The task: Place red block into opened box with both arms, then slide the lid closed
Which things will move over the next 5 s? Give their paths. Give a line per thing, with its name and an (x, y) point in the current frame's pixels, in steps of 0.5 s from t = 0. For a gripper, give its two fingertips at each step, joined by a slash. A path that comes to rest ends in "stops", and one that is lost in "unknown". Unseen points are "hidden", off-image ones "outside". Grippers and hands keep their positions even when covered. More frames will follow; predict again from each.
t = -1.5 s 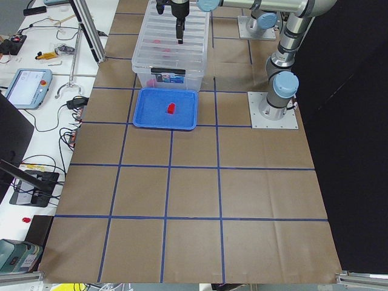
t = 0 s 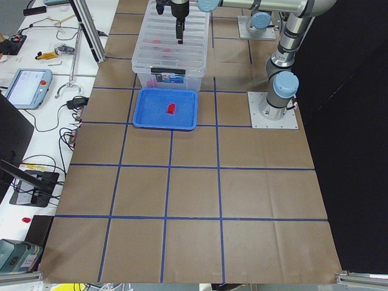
clear ribbed plastic lid: (173, 33) (173, 33) (173, 33) (173, 32) (173, 31) (174, 27) (174, 22) (175, 18) stops
robot's right gripper: outside outside (189, 3)/outside (187, 4)/outside (186, 4)/outside (187, 1)/outside outside outside outside outside outside

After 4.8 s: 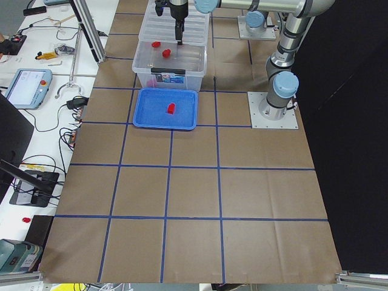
robot's left gripper: (180, 45)/(182, 32) (180, 44)/(183, 32) (179, 46)/(187, 35) (181, 50)/(195, 42) (179, 62)/(197, 57) (174, 75)/(191, 72) (170, 88)/(187, 89) (167, 100)/(183, 101) (165, 105)/(180, 107) (167, 106)/(178, 108) (169, 107)/(175, 108)

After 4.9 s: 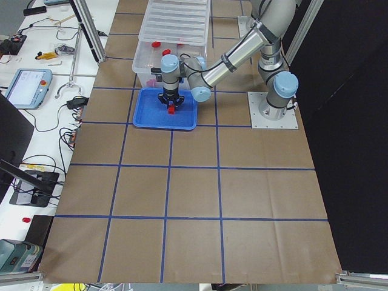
red block: (171, 109) (177, 92) (182, 78) (186, 69) (187, 62) (181, 60) (178, 62) (177, 68) hidden hidden hidden
robot's left gripper: (169, 107)/(175, 108) (171, 97)/(177, 98) (181, 74)/(188, 74) (185, 65)/(192, 66) (185, 61)/(191, 61) (178, 56)/(184, 57) (176, 64)/(181, 65) (176, 73)/(181, 73) (175, 74)/(183, 75) (168, 62)/(183, 63) (171, 49)/(188, 48)

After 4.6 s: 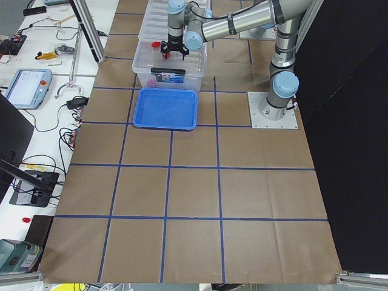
robot's left gripper: (168, 59)/(183, 60) (172, 48)/(188, 47) (173, 44)/(187, 39) (170, 42)/(179, 34) (174, 41)/(177, 30) stops

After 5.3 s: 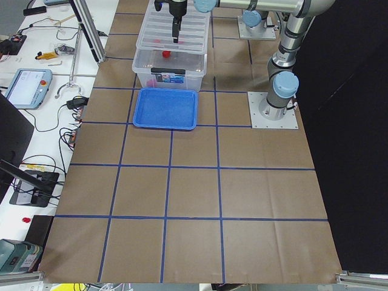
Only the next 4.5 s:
clear ribbed plastic lid: (175, 21) (174, 23) (174, 25) (173, 27) (173, 30) stops
robot's right gripper: outside outside outside outside (189, 1)/outside (189, 4)/outside outside outside stops

